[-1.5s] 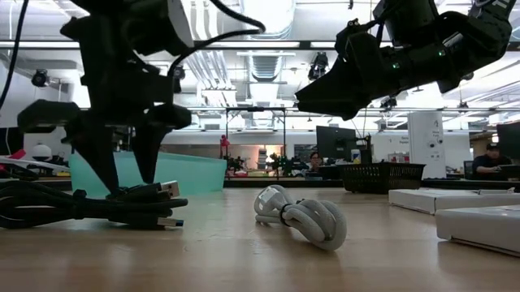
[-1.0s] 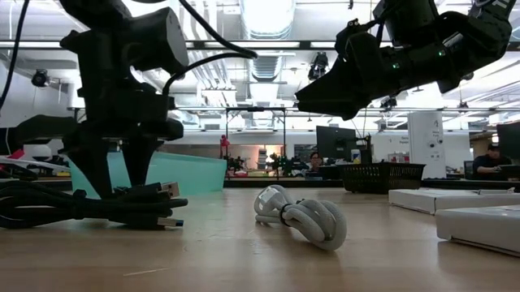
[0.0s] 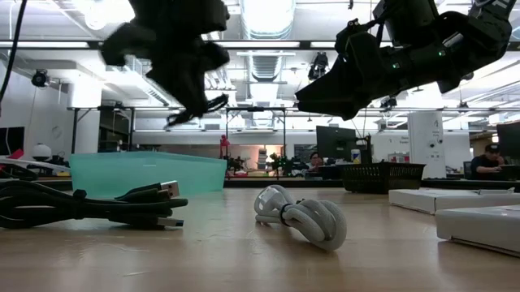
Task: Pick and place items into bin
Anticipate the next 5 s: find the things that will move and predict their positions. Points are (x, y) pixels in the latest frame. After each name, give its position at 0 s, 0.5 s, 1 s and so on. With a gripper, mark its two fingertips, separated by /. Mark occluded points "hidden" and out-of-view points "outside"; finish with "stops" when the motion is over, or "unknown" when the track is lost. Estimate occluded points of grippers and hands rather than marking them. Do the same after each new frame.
small black cable: (197, 110) (190, 123) (184, 136) hidden hidden hidden hidden hidden hidden hidden hidden
bundled black USB cable: (89, 205) (89, 205) (89, 205) (89, 205) (89, 205) (89, 205) (89, 205) (87, 207) (96, 206) (98, 200) (113, 162)
robot's left gripper: (202, 112)/(202, 112) (185, 115)/(185, 115) (178, 124)/(179, 124) (199, 117)/(200, 114) (223, 75)/(212, 65) (186, 151)/(154, 126) (160, 171)/(135, 149) (153, 211)/(127, 203) (153, 213)/(137, 209) (144, 209)/(143, 208) (145, 165)/(144, 164)

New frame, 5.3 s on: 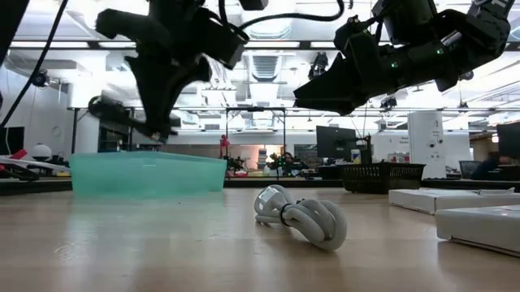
bundled black USB cable: (132, 119) (157, 106) (168, 124) (162, 142) hidden hidden hidden hidden hidden hidden hidden
robot's left gripper: (158, 124)/(157, 124) (173, 112)/(172, 112) (182, 129)/(182, 129) (176, 146)/(177, 147) (183, 146)/(187, 147) (240, 91)/(234, 88) (250, 70)/(224, 71) (269, 124)/(234, 132) (281, 173)/(239, 184) (300, 153)/(255, 164) (304, 190)/(259, 204)
robot's right gripper: (294, 96)/(295, 103) (294, 95)/(295, 103) (295, 100)/(296, 106) (297, 104)/(297, 111) (297, 104)/(297, 111) (296, 103)/(297, 111) (302, 115)/(303, 124) (304, 117)/(304, 126) stops

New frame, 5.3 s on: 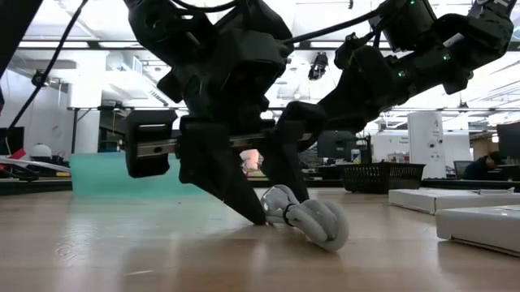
bundled white cable: (305, 217) (286, 193) (260, 162) (225, 121) (194, 109) (170, 143) hidden hidden hidden hidden hidden
robot's left gripper: (300, 202)/(262, 213) (270, 202)/(267, 203) (217, 121)/(215, 121) (210, 61)/(210, 61) (174, 115)/(174, 115) (166, 141)/(166, 142) (182, 114)/(183, 115) (197, 49)/(192, 41) (176, 35)/(170, 27) (179, 45)/(173, 37) (188, 49)/(182, 42)
robot's right gripper: (304, 119)/(305, 127) (304, 119)/(305, 127) (305, 120)/(305, 128) (305, 119)/(305, 127) (304, 118)/(304, 127) (304, 118)/(304, 127) (304, 118)/(304, 126) (302, 116)/(304, 123) (299, 107)/(297, 113) (372, 101)/(363, 112) (485, 109)/(461, 128)

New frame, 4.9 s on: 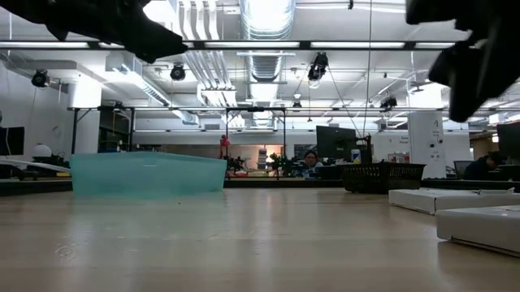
flat white box: (461, 201) (461, 201) (461, 201) (476, 201) (466, 141) (461, 105) hidden hidden hidden (504, 79) (515, 81)
robot's left gripper: (187, 48)/(181, 41) (191, 54)/(186, 47) (192, 52)/(187, 45) (194, 51)/(190, 44) (194, 54)/(189, 47) (194, 53)/(189, 46) (195, 52)/(190, 46) (195, 53)/(190, 46) (196, 50)/(191, 44) (196, 46)/(192, 40) (198, 39)/(194, 32)
robot's right gripper: (479, 98)/(453, 120) (507, 173)/(475, 174) outside/(484, 203) outside (488, 164)/(488, 164) (446, 78)/(446, 78) outside outside outside outside outside

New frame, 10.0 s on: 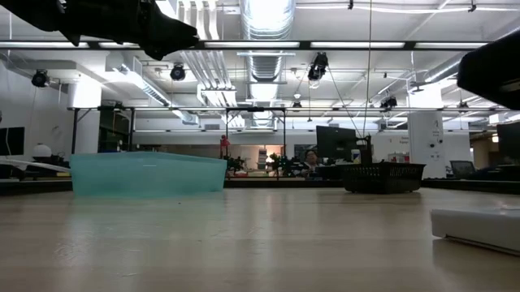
white box with green side: (492, 229) (490, 225) (477, 171) (457, 84) (474, 57) (492, 31) (518, 13) hidden hidden hidden hidden
robot's left gripper: (198, 41)/(196, 33) (198, 41)/(196, 33) (198, 41)/(196, 33) (198, 40)/(196, 32) (198, 40)/(196, 32) (198, 37)/(196, 29) (200, 40)/(198, 33) (206, 50)/(204, 43) (212, 44)/(211, 37) stops
robot's right gripper: outside outside outside (484, 72)/(483, 72) (518, 65)/(518, 65) outside outside outside outside outside outside

